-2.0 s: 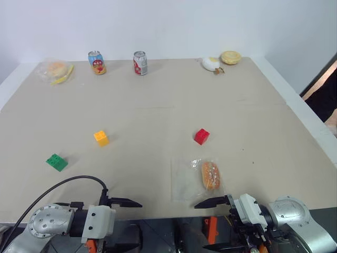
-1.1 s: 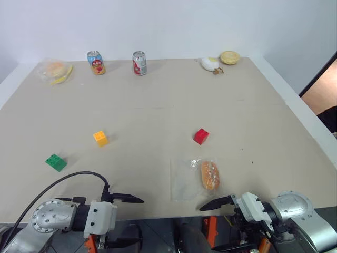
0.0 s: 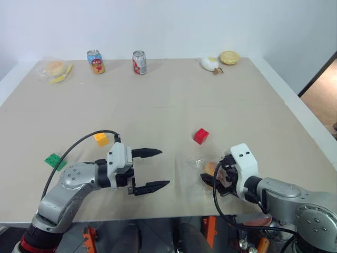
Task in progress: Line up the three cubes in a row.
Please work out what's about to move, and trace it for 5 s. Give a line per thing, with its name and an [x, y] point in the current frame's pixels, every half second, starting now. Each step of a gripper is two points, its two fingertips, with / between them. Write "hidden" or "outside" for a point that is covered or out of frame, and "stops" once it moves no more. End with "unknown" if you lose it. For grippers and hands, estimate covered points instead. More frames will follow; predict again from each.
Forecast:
bread roll in clear plastic bag: [201, 178] [206, 172] [244, 154] [267, 140] [274, 137] stops
red cube: [201, 137] [201, 137] [201, 137] [201, 137] [201, 136] [198, 135] [199, 134] [199, 137] [198, 157] [199, 170] [199, 170]
left gripper: [162, 152]/[170, 181] [163, 151]/[170, 181] [174, 132]/[184, 159] [193, 121]/[206, 146] [190, 119]/[204, 143] [161, 126]/[175, 147] [157, 124]/[172, 144] [155, 127]/[170, 148] [156, 145]/[165, 172] [156, 156]/[162, 185] [153, 150]/[160, 179]
right gripper: [220, 167]/[200, 175] [220, 163]/[209, 168] [255, 147]/[245, 151] [281, 136]/[269, 139] [279, 131]/[263, 132] [221, 112]/[205, 122] [207, 123]/[196, 131] [198, 133]/[190, 141] [192, 154]/[191, 165] [189, 165]/[193, 181] [185, 159]/[192, 184]

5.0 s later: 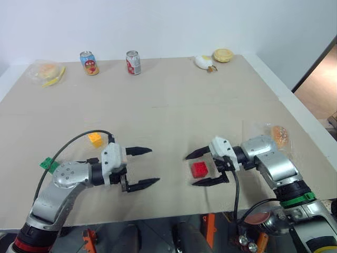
green cube: [52, 166] hidden [53, 163] hidden hidden hidden [66, 125] [130, 124] [156, 162] [163, 167] [166, 169]
left gripper: [153, 150]/[160, 179] [56, 124]/[86, 126] [24, 157]/[53, 144] [40, 165]/[62, 150] [43, 166]/[60, 153] [46, 168]/[59, 158] [56, 141]/[69, 134] [126, 121]/[139, 127] [158, 156]/[164, 171] [165, 161]/[170, 175] [167, 163]/[172, 177]
right gripper: [185, 159]/[192, 184] [159, 121]/[161, 150] [145, 121]/[148, 148] [145, 121]/[148, 149] [145, 121]/[149, 149] [145, 122]/[149, 151] [157, 121]/[160, 149] [185, 118]/[185, 146] [201, 130]/[196, 157] [203, 135]/[197, 162] [203, 138]/[198, 165]

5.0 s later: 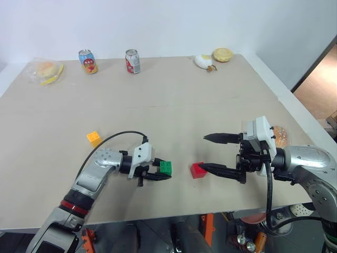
yellow cube: [94, 139] [94, 139] [94, 139] [94, 139] hidden hidden hidden hidden hidden hidden [128, 170]
left gripper: [167, 163]/[172, 177] [170, 158]/[172, 180] [167, 144]/[172, 168] [148, 128]/[161, 144] [95, 107]/[124, 103] [75, 128]/[103, 119] [83, 141]/[107, 134] [87, 141]/[103, 134] [105, 150]/[115, 150] [123, 159]/[128, 166] [137, 167]/[137, 179]
right gripper: [203, 138]/[198, 165] [203, 136]/[198, 163] [201, 132]/[196, 159] [196, 126]/[190, 153] [184, 114]/[177, 139] [174, 114]/[169, 140] [171, 109]/[167, 132] [170, 109]/[165, 131] [176, 117]/[173, 141] [183, 125]/[182, 151] [188, 131]/[188, 159]

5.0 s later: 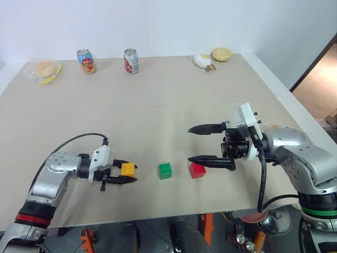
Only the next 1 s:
yellow cube: [128, 170] [128, 175] [128, 178]
left gripper: [137, 167]/[137, 179] [138, 171]/[138, 184] [138, 167]/[138, 190]

